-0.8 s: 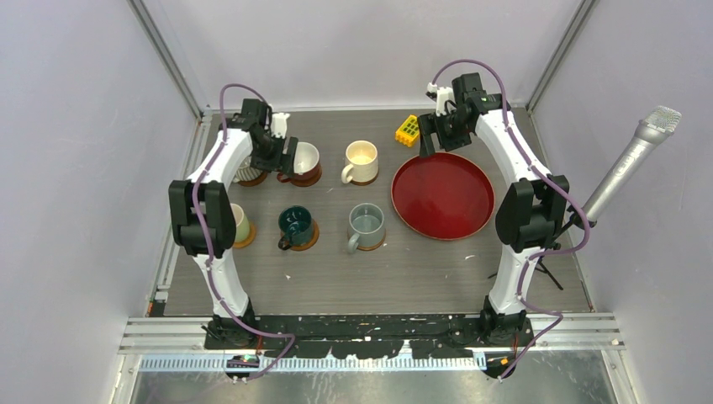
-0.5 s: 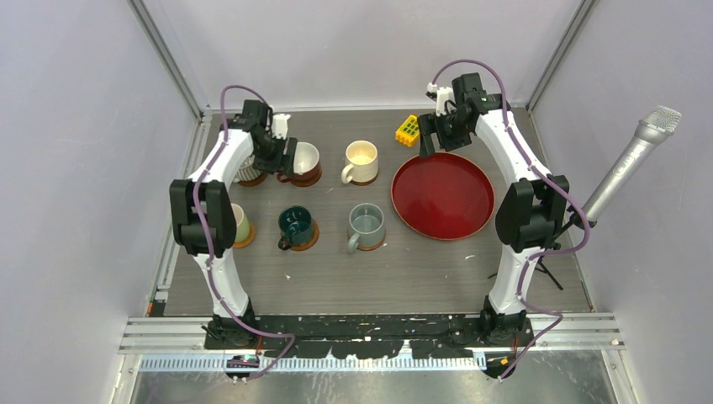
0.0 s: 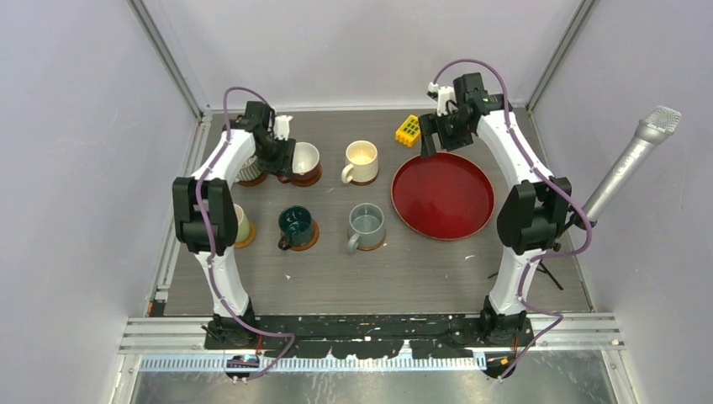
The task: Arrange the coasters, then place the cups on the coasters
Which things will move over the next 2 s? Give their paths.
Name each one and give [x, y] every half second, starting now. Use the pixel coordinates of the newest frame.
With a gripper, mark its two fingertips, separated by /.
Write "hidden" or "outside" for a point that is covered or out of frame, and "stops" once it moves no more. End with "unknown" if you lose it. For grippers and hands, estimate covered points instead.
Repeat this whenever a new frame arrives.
robot's left gripper: [281, 175]/[293, 177] [286, 176]/[296, 178] [285, 179]/[301, 181] [257, 163]/[283, 167] [224, 153]/[254, 153]
robot's right gripper: [422, 156]/[445, 149] [422, 156]/[446, 149] [423, 157]/[446, 150] [423, 156]/[447, 148] [434, 146]/[459, 142]

